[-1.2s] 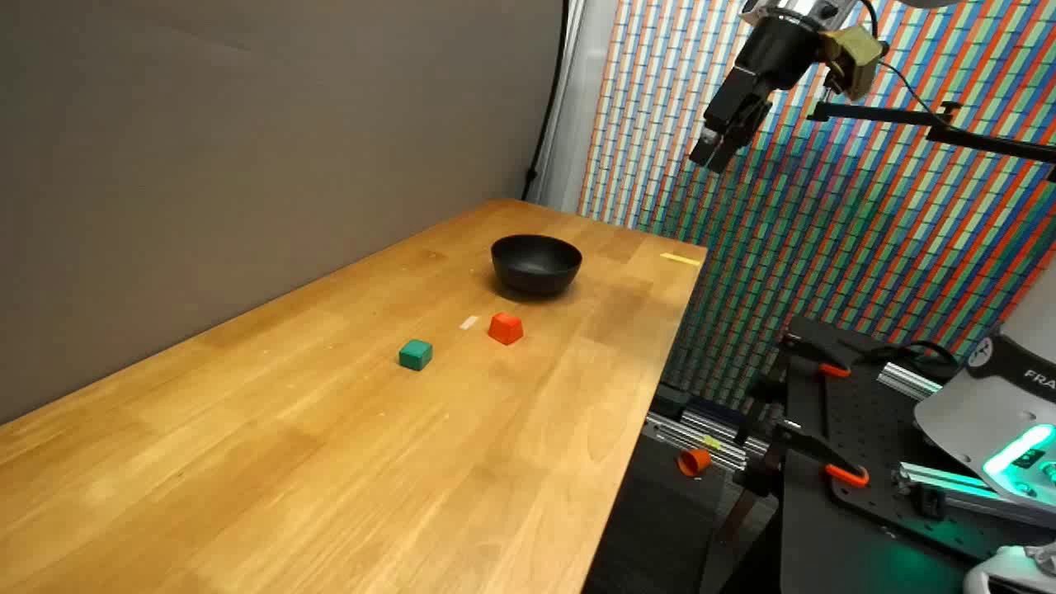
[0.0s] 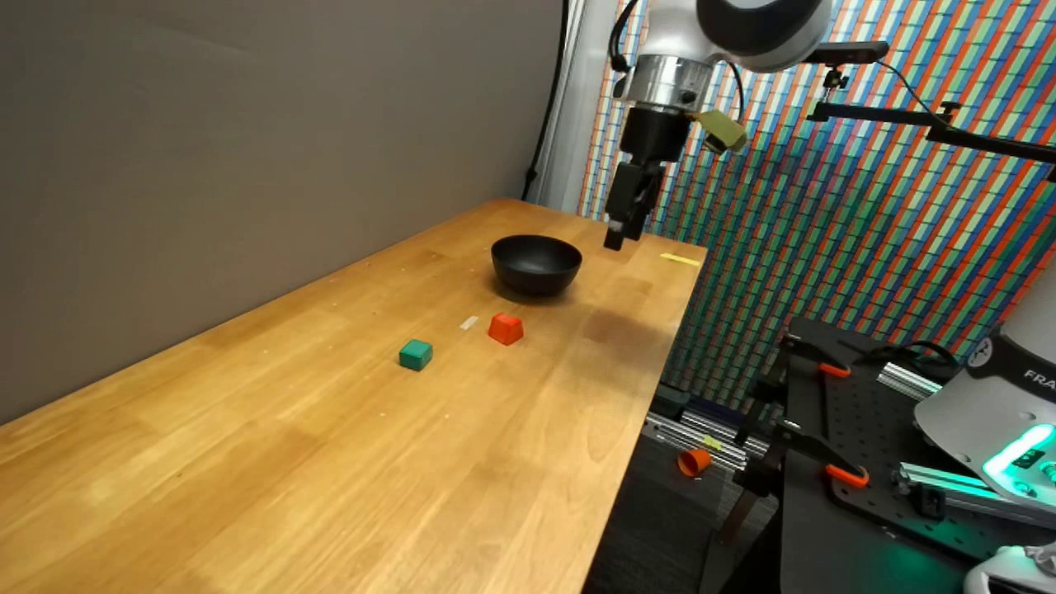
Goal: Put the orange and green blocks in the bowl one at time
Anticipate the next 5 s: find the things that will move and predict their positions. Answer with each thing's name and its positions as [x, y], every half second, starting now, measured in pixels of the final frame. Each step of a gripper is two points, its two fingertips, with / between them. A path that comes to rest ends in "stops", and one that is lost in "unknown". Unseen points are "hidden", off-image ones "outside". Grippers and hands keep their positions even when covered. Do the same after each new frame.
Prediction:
orange block: [505, 328] [504, 328] [498, 329] [492, 331] [495, 331] [499, 328] [516, 304] [532, 280] [545, 263] stops
gripper: [630, 239]/[613, 249] [562, 287]/[540, 305] [525, 308]/[500, 327] [508, 305]/[479, 323] [510, 310]/[481, 329] [510, 329]/[492, 341] [508, 297]/[494, 307] [546, 228]/[530, 238] [564, 220]/[535, 237] [529, 254]/[496, 271] [496, 303]/[466, 325]

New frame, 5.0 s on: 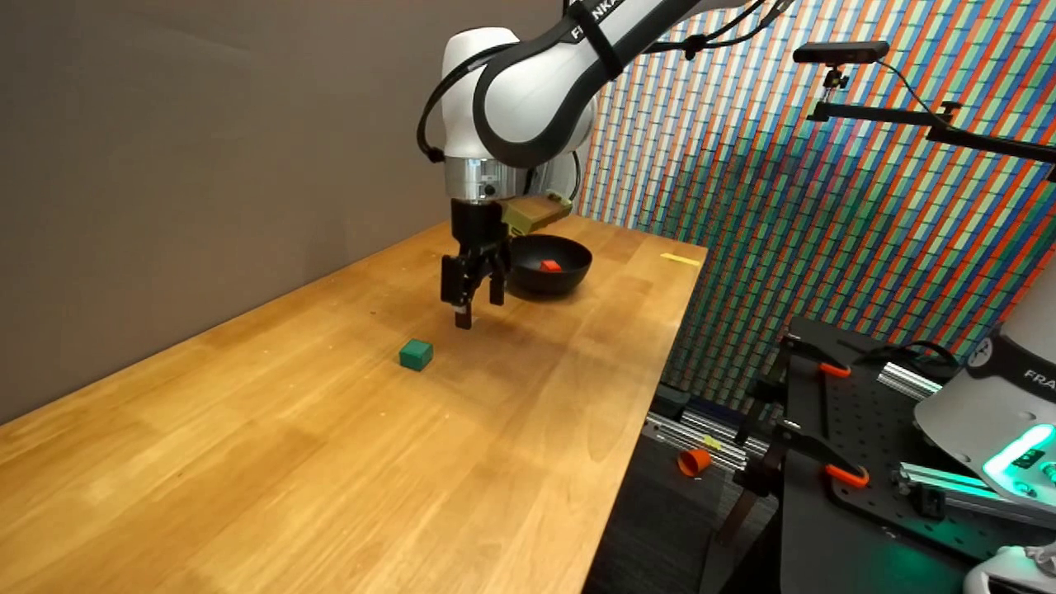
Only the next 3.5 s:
green block: [416, 353] [416, 353] [416, 353] [420, 344] [444, 306] [495, 259] [531, 257] hidden
gripper: [496, 303]/[466, 325] [468, 338]/[439, 365] [441, 348]/[412, 378] [427, 353]/[415, 368] [451, 306]/[439, 319] [511, 255]/[499, 265] [553, 240]/[537, 251] [562, 248]/[535, 262]

